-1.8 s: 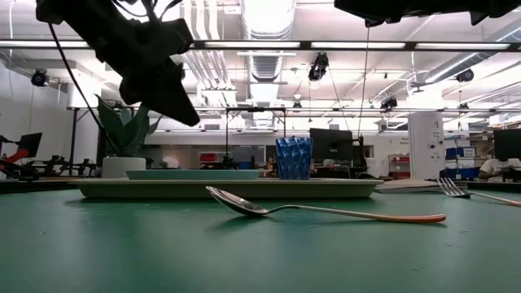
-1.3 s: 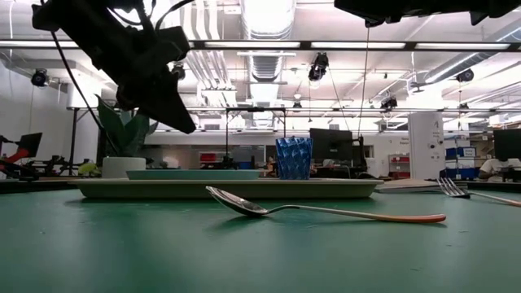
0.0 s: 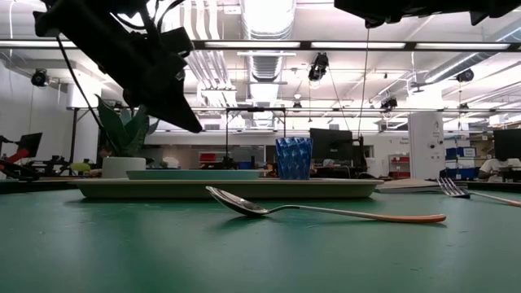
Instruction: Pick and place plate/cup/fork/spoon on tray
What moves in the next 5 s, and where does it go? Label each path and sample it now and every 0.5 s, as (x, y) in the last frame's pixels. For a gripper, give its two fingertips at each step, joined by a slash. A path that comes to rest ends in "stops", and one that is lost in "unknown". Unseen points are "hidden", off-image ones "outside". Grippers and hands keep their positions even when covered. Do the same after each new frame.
robot's left gripper: (194, 125)/(196, 124) (193, 121)/(194, 120) (189, 126)/(190, 125) (191, 114)/(191, 115) (187, 97)/(187, 97) (168, 102)/(167, 102) (162, 106)/(160, 106) (156, 107)/(154, 107) stops
robot's right gripper: (335, 3)/(335, 3) (335, 4)/(335, 4) (335, 4)/(335, 4) outside (349, 1)/(349, 1) (328, 61)/(328, 61) (368, 125)/(368, 125) (324, 126)/(324, 126) (313, 137)/(311, 138) (297, 161)/(293, 161) (286, 171)/(286, 171)

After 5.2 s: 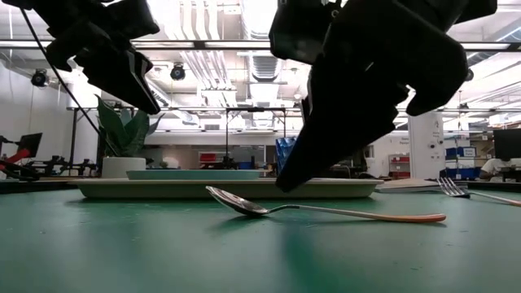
metal spoon with orange handle: (324, 208) (322, 208) (309, 160) (296, 112) (280, 110) (263, 121) (270, 132) (294, 143) (314, 153) (320, 164) (327, 174)
robot's left gripper: (157, 107)/(154, 107) (157, 107)/(155, 106) (158, 104)/(156, 104) (159, 101)/(157, 101) (164, 64)/(163, 65) (170, 16)/(170, 15) (173, 7)/(173, 7) stops
robot's right gripper: (288, 175)/(288, 174) (281, 214)/(282, 208) (284, 212)/(284, 211) (265, 113)/(265, 114) (255, 108)/(256, 108) (263, 123)/(263, 124) (239, 118)/(240, 118) (290, 135)/(290, 135) (309, 158)/(309, 158) (320, 171)/(320, 171) (326, 176)/(326, 176)

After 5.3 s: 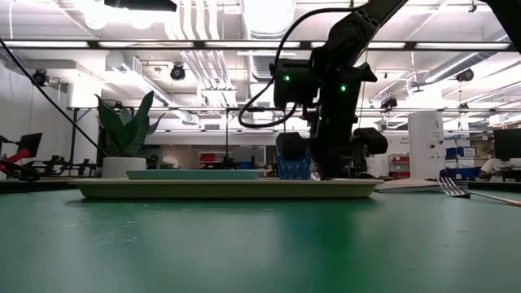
robot's right gripper: (326, 176)/(327, 176) (328, 181)/(328, 181) (328, 181)/(328, 181) (326, 181)/(331, 180) (315, 170)/(328, 169) (312, 169)/(315, 169) (319, 187)/(320, 187) (328, 182)/(328, 182) (335, 184)/(335, 184) (319, 160)/(319, 160) (387, 143)/(387, 143)

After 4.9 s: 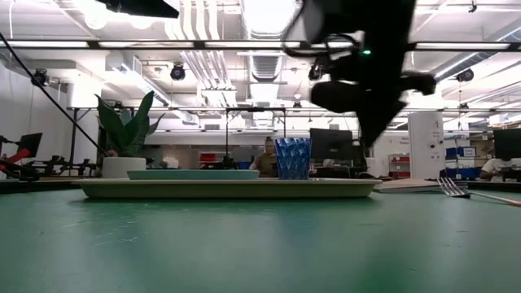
robot's right gripper: (368, 143)/(368, 143) (433, 153)/(433, 153) (445, 162)/(445, 162) (444, 164)/(463, 164) (445, 163)/(470, 165) (460, 188)/(488, 187) (462, 191)/(490, 191) (468, 193)/(482, 192) (472, 193)/(477, 193) (474, 194)/(475, 194) (477, 191)/(477, 191)

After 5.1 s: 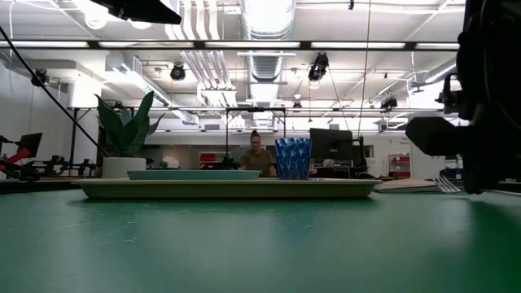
metal fork with orange handle: (484, 190) (464, 157) (395, 130) (327, 132) (305, 145) (300, 161) (296, 174) (292, 176) (290, 178) hidden hidden
robot's right gripper: (476, 188)/(477, 188) (449, 155)/(450, 155) (376, 128)/(376, 128) (320, 133)/(320, 133) (298, 147)/(298, 148) (294, 165)/(295, 165) (291, 176)/(292, 176) (287, 177)/(288, 177) (288, 173)/(288, 173) (289, 178)/(290, 178) (290, 179)/(290, 179)

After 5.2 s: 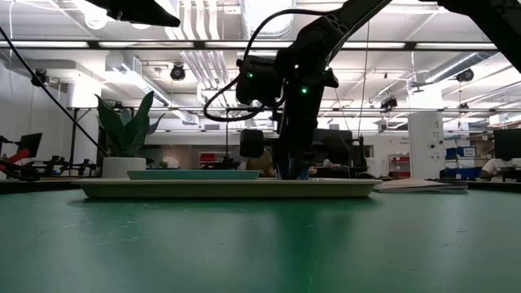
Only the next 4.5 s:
robot's left gripper: (176, 22)/(176, 22) (176, 22)/(176, 21) (176, 22)/(176, 21) (176, 22)/(176, 21) (176, 22)/(176, 21) (143, 30)/(139, 27) (119, 41)/(114, 38) (103, 27)/(97, 24) (110, 50)/(110, 50) (115, 70)/(115, 70)
robot's right gripper: (289, 179)/(289, 179) (288, 178)/(290, 179) (283, 178)/(295, 179) (282, 170)/(298, 171) (302, 107)/(312, 107) (365, 95)/(368, 96) (391, 78)/(390, 79) (413, 46)/(413, 46) (425, 71)/(425, 71) (425, 72)/(425, 72)

